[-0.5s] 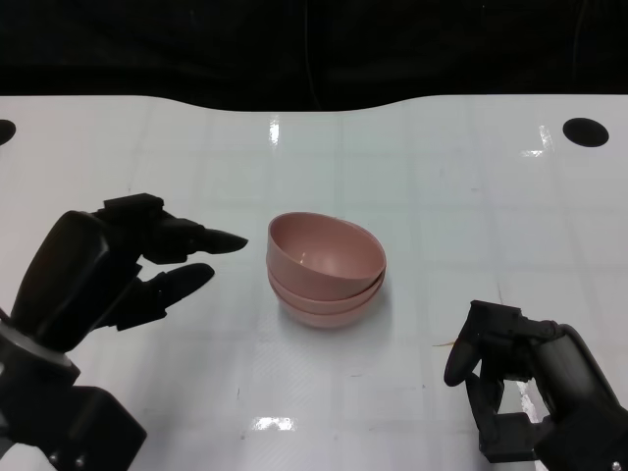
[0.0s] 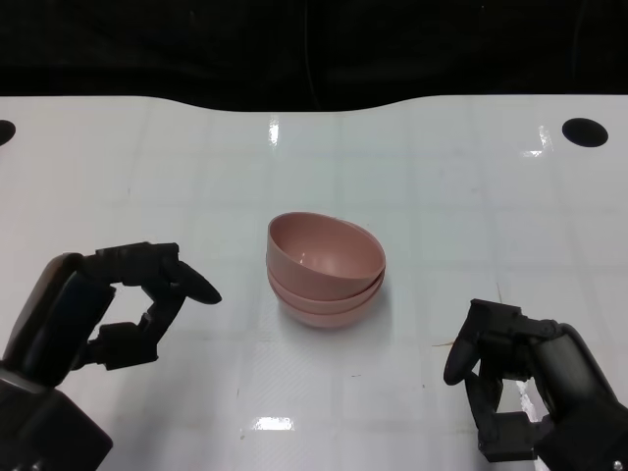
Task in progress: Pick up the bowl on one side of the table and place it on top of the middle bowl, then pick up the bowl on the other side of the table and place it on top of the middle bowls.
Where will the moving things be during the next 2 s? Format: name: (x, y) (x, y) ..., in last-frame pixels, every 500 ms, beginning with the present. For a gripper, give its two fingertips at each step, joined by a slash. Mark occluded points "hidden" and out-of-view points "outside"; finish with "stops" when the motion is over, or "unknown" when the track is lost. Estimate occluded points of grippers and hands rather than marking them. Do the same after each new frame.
left gripper: (221, 299)/(191, 284) (208, 336)/(196, 332) (205, 351)/(198, 354) (205, 355)/(194, 357) (207, 350)/(195, 353)

